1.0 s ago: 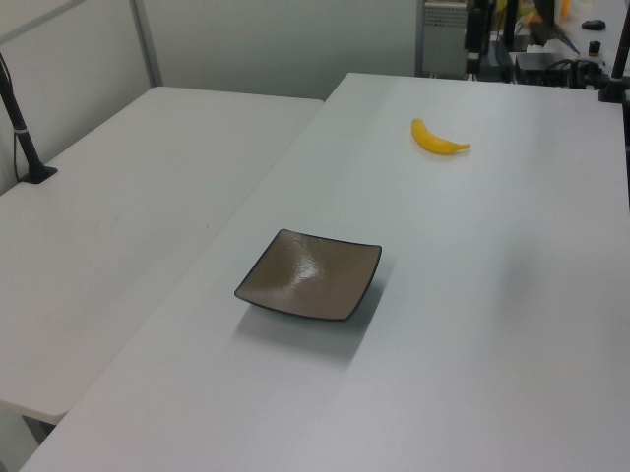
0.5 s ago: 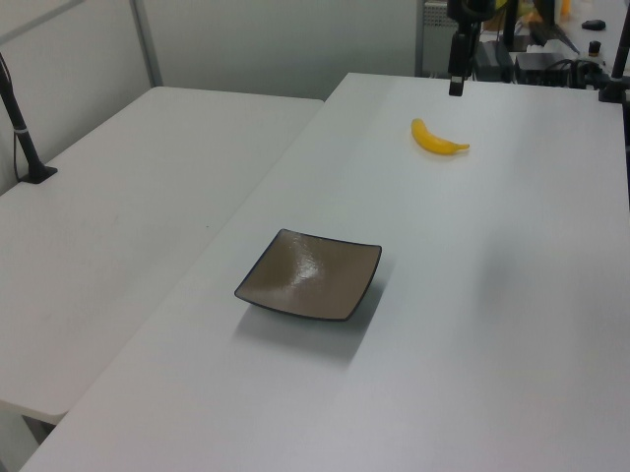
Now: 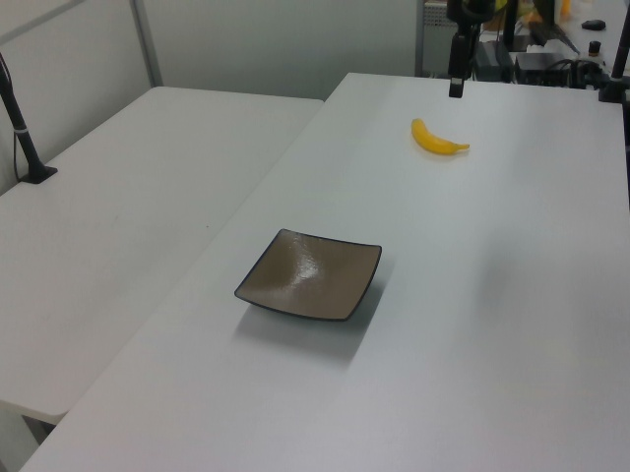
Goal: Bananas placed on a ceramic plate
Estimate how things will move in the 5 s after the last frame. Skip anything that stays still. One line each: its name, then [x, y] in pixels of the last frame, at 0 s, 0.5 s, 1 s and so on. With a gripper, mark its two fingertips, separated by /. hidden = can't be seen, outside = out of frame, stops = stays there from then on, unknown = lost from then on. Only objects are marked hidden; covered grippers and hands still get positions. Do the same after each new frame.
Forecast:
yellow banana: [435, 142] [435, 142] [435, 142] [435, 142] [435, 142] [435, 142] [435, 142] [435, 142] [433, 134] [428, 112] [423, 80]
gripper: [463, 79]/[455, 97] [463, 81]/[454, 100] [472, 66]/[459, 82] [476, 55]/[458, 68] [456, 69]/[434, 81] [447, 95]/[423, 106] [440, 121]/[416, 132] [438, 133]/[415, 143] [431, 139]/[421, 143] [425, 121]/[417, 124] [420, 80]/[412, 84]

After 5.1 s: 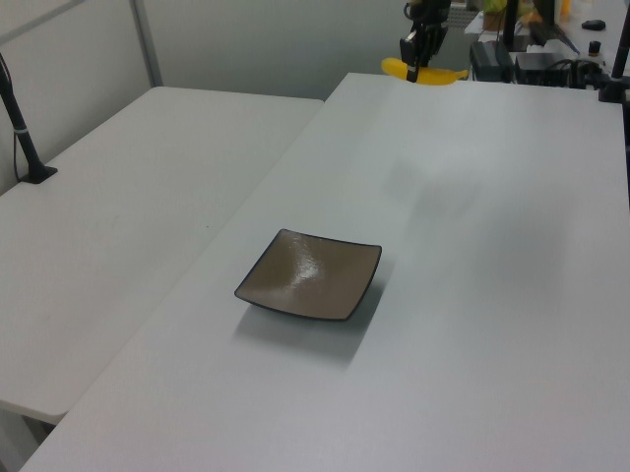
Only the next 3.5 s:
yellow banana: [422, 74] [402, 118] [366, 179] [330, 233] [314, 266] [295, 281] [313, 280] [319, 279]
gripper: [420, 78]/[412, 82] [400, 118]/[392, 123] [359, 184]/[347, 189] [322, 232]/[308, 235] [311, 263]/[298, 266] [321, 267]/[292, 275] [352, 205]/[312, 214] [460, 105]/[423, 121]

